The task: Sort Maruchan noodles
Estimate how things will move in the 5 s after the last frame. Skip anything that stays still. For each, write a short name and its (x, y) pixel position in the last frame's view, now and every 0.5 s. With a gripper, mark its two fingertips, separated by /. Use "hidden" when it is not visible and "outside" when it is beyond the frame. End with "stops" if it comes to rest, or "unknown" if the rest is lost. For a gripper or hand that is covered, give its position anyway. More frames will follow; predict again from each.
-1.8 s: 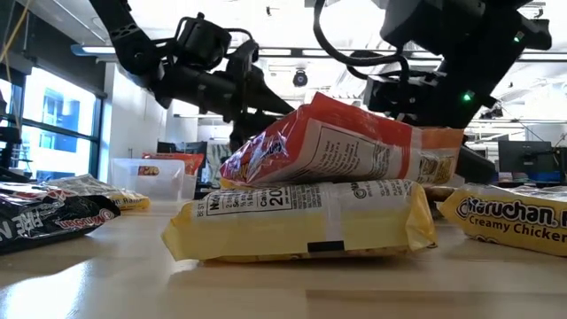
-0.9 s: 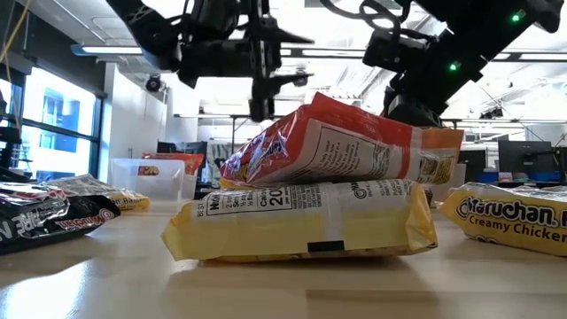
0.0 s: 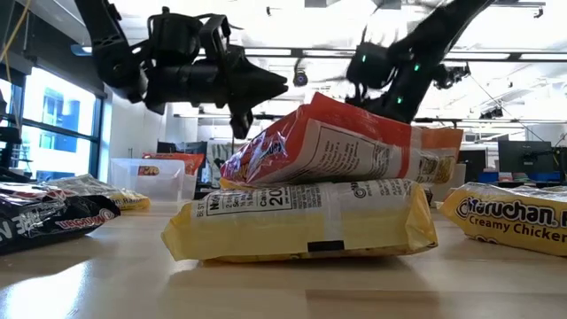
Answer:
black noodle packet: hidden hidden hidden hidden hidden (338, 121) (337, 114) (327, 107) (294, 109) (267, 117) hidden
robot's left gripper: (287, 87)/(287, 83) (287, 88)/(287, 84) (287, 90)/(287, 87) (283, 111)/(283, 103) (306, 119)/(312, 103) (310, 120)/(318, 107) (321, 113)/(328, 101) (321, 109)/(324, 105) (285, 107)/(289, 104) (265, 125)/(270, 122) (250, 151)/(256, 151)
robot's right gripper: (360, 179)/(363, 183) (356, 197)/(358, 206) (353, 197)/(353, 198) (343, 149)/(343, 149) (337, 110)/(337, 110) (328, 100)/(328, 100) (323, 91)/(323, 91) (320, 86)/(320, 86) (354, 67)/(356, 70) (362, 84)/(362, 85) (359, 92)/(359, 92)

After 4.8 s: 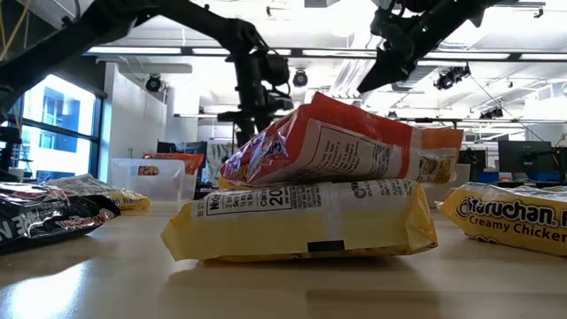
robot's left gripper: (255, 148)/(261, 148) (248, 151)/(256, 151) (246, 149)/(256, 150) (283, 117)/(287, 116) (314, 108)/(316, 107) (283, 105)/(284, 102) (252, 125)/(252, 122) (194, 148)/(196, 145) (219, 182)/(228, 179) (236, 189)/(239, 188) (268, 130)/(268, 130)
robot's right gripper: (359, 91)/(359, 91) (360, 93)/(360, 93) (362, 95)/(362, 95) (360, 117)/(360, 117) (359, 123)/(359, 123) (347, 103)/(347, 103) (340, 105)/(340, 105) (335, 95)/(335, 95) (336, 96)/(336, 96) (336, 96)/(336, 96) (337, 100)/(337, 101)

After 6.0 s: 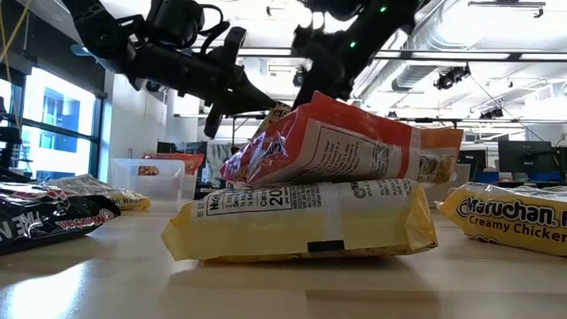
yellow Maruchan ramen packet: (284, 134) (281, 132) (290, 114) (347, 114) (396, 124) hidden hidden hidden hidden hidden hidden
robot's left gripper: (275, 105)/(275, 105) (276, 103)/(276, 103) (273, 98)/(275, 92) (260, 90)/(261, 83) (256, 89)/(257, 84) (256, 89)/(257, 85) (256, 90)/(257, 86) (256, 91)/(257, 87) (256, 92)/(257, 88) (255, 95)/(256, 92) (253, 99)/(254, 97)
robot's right gripper: (291, 122)/(299, 125) (286, 132)/(291, 133) (292, 121)/(295, 122) (358, 101)/(356, 100) (401, 133)/(398, 132) (402, 154)/(399, 153) (402, 168)/(399, 167) (403, 174)/(399, 170) (403, 171)/(398, 166) (393, 133)/(392, 127) (377, 117)/(378, 117)

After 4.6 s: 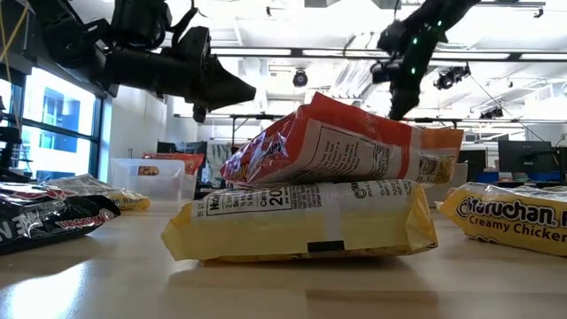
red Maruchan noodle packet: (341, 145) (341, 145) (341, 145) (341, 145) (341, 148) (337, 149) (336, 148) (337, 148) (344, 145) (352, 139) (330, 135)
yellow Maruchan chicken ramen packet: (303, 222) (303, 222) (303, 222) (303, 222) (306, 222) (317, 224) (324, 225) (325, 225) (329, 225) (331, 226) (306, 224)
robot's left gripper: (255, 96)/(256, 92) (251, 98)/(251, 97) (223, 116)/(223, 116) (235, 147)/(234, 142) (251, 177)/(240, 159) (234, 189)/(215, 176) (219, 168)/(198, 151) (226, 172)/(208, 161) (238, 171)/(226, 164) (266, 115)/(266, 115) (295, 58)/(295, 58)
robot's right gripper: (392, 125)/(392, 119) (376, 119)/(376, 119) (359, 107)/(359, 107) (353, 104)/(353, 104) (353, 103)/(353, 103) (353, 104)/(353, 104) (353, 104)/(353, 104) (353, 104)/(353, 104) (353, 104)/(353, 104) (356, 93)/(352, 100) (343, 74)/(317, 98)

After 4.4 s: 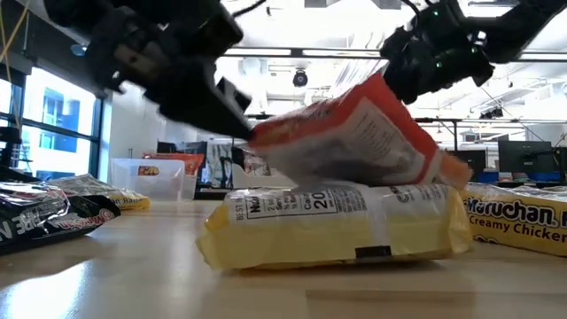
red Maruchan noodle packet: (356, 139) (334, 136) (313, 133) (299, 131) (299, 130) (290, 125) (262, 104) (254, 90) (238, 86) (212, 97) (187, 107)
yellow Maruchan chicken ramen packet: (336, 226) (311, 224) (285, 222) (270, 221) stops
robot's left gripper: (255, 136)/(255, 136) (292, 66)/(292, 66) (301, 46)/(301, 46) (302, 52)/(302, 52) (303, 54)/(303, 54) (265, 50)/(263, 47) (249, 77)/(251, 58) (223, 75)/(229, 56) (244, 87)/(249, 66) (242, 83)/(242, 76) (189, 95)/(188, 96)
robot's right gripper: (353, 99)/(352, 102) (348, 72)/(326, 95) (323, 66)/(285, 91) (323, 98)/(280, 119) (321, 123)/(292, 134) (311, 122)/(296, 130) (268, 88)/(265, 95) (261, 77)/(258, 84) (255, 67)/(253, 74) (254, 70)/(252, 79) (276, 82)/(278, 88)

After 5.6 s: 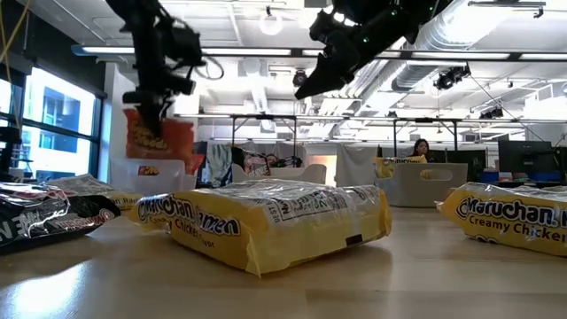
red Maruchan noodle packet: (159, 140) (159, 150) (177, 144) (175, 152) (172, 160) (170, 169) (167, 174) (168, 174) (168, 174) (170, 175) (174, 175)
robot's left gripper: (161, 134)/(158, 136) (163, 145)/(160, 147) (180, 136)/(178, 136) (174, 148)/(173, 148) (173, 154)/(172, 154) (171, 159)/(169, 161) (170, 154)/(169, 159) (167, 136)/(168, 141) (154, 163)/(154, 163) (149, 178)/(150, 178) (159, 176)/(159, 176)

